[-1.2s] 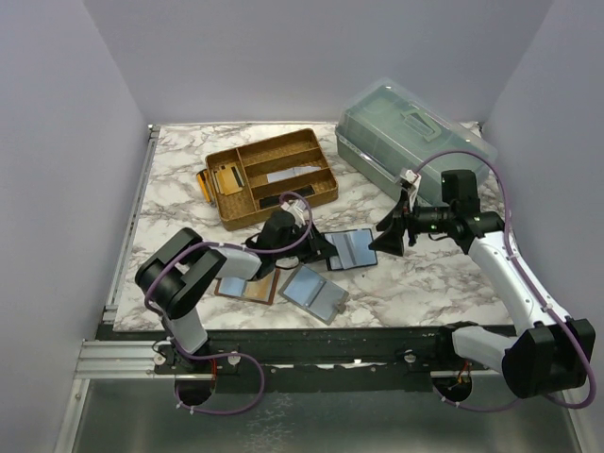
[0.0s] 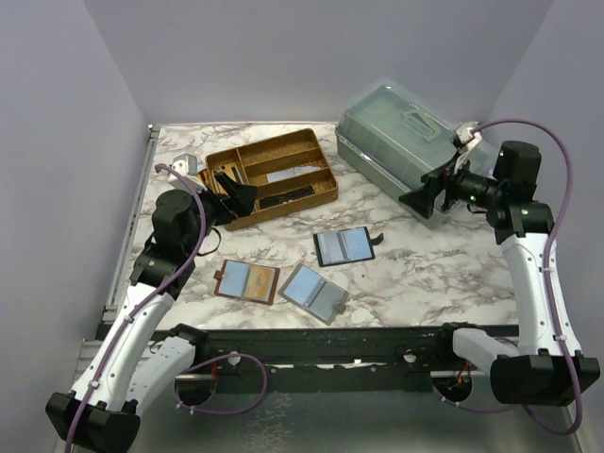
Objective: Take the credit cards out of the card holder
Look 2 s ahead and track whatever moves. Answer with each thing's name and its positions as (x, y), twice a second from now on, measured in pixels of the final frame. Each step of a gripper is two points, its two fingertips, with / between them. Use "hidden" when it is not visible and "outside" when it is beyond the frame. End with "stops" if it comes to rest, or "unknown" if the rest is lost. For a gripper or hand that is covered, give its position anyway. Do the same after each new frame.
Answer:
robot's left gripper: (228, 195)/(256, 187) (217, 158)/(245, 148) (213, 158)/(242, 150) (210, 163)/(240, 157) (210, 167)/(239, 161)
robot's right gripper: (400, 197)/(421, 178) (437, 132)/(475, 118) (436, 136)/(471, 131) (436, 142)/(471, 137) (436, 144)/(471, 139)

